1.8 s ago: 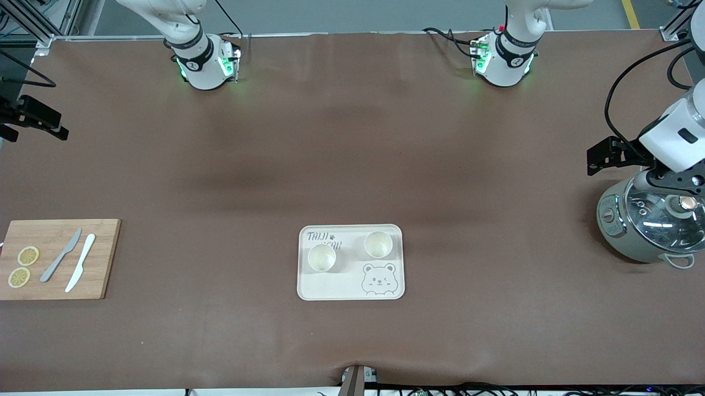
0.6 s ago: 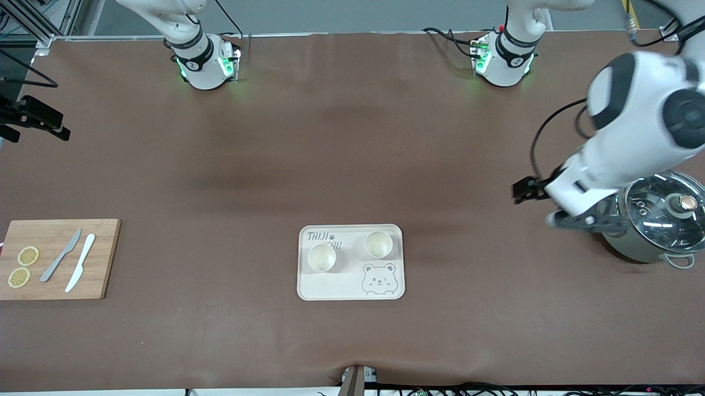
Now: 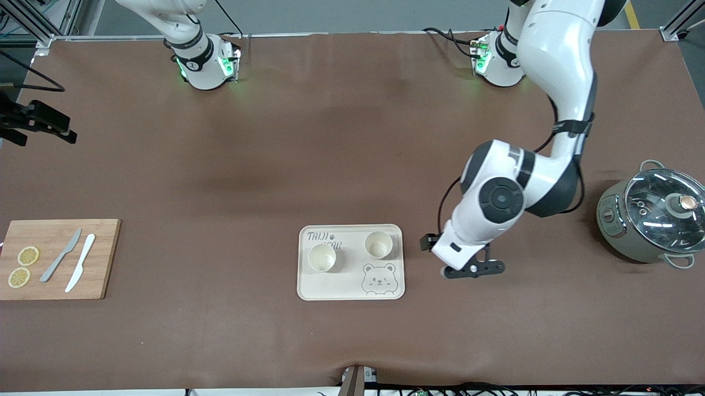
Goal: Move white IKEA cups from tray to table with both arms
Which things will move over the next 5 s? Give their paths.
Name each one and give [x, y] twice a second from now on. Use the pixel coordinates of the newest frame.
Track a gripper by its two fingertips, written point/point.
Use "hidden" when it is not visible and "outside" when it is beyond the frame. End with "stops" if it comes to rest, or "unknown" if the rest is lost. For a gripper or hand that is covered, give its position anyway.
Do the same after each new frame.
white cup: [378, 244] [378, 244] [378, 244] [378, 244] [378, 244] [378, 244] [405, 229] [474, 192] [534, 168] [552, 181] [550, 201]
robot's left gripper: [431, 248]/[465, 244] [391, 246]/[424, 243] [380, 248]/[410, 244] [376, 251]/[405, 247] [376, 250]/[398, 246] [387, 249]/[388, 249] [411, 232]/[413, 232] [487, 184]/[489, 184] [550, 172]/[552, 172] [567, 186]/[569, 187] [558, 208]/[559, 208]
robot's right gripper: [28, 142]/[74, 140] [74, 174]/[116, 177] [198, 221]/[236, 223] [243, 223]/[279, 224] [271, 238]/[305, 238] [280, 249]/[312, 249] [287, 251]/[318, 252] [292, 253]/[322, 255] stops

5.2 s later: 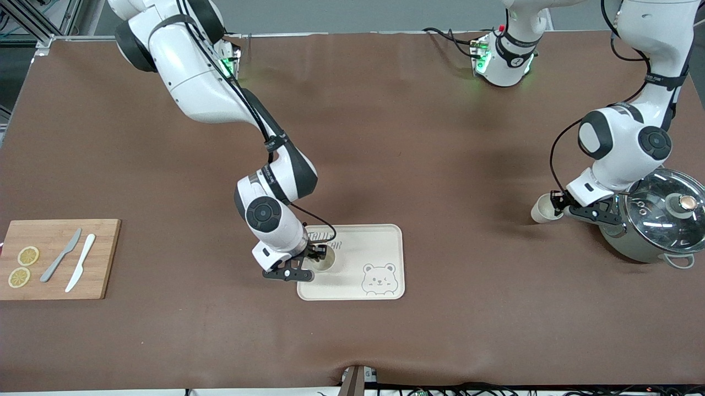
white cup: [322, 257] [318, 257] [318, 257] [290, 256] [220, 256] [161, 257] [133, 264] [146, 269] [156, 271] stops
robot's left gripper: [556, 214]/[558, 215] [548, 221]/[553, 222] [540, 221]/[567, 228] [545, 219]/[576, 228] [564, 231]/[598, 239] [575, 251]/[612, 256] [568, 233]/[609, 237] [585, 167]/[632, 172] [574, 150]/[619, 155] [559, 161]/[603, 168] [576, 164]/[621, 170]
robot's right gripper: [301, 257]/[318, 258] [309, 259]/[310, 259] [309, 259]/[310, 259] [291, 256]/[292, 256] [203, 258]/[205, 258] [141, 261]/[142, 261] [118, 272]/[119, 271] [139, 276]/[140, 275] [149, 278]/[150, 278] [150, 280]/[153, 279] [134, 285]/[158, 274]

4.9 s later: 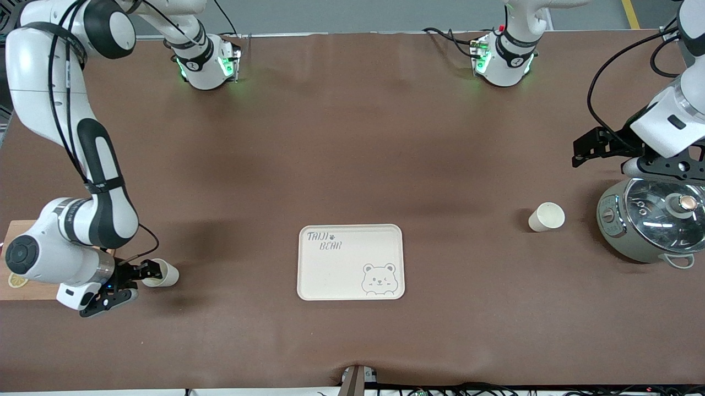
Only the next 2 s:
robot's right gripper: [136, 285]/[159, 276] [102, 266]/[134, 255] [36, 200]/[78, 189] outside/[46, 125] [19, 136]/[66, 132]

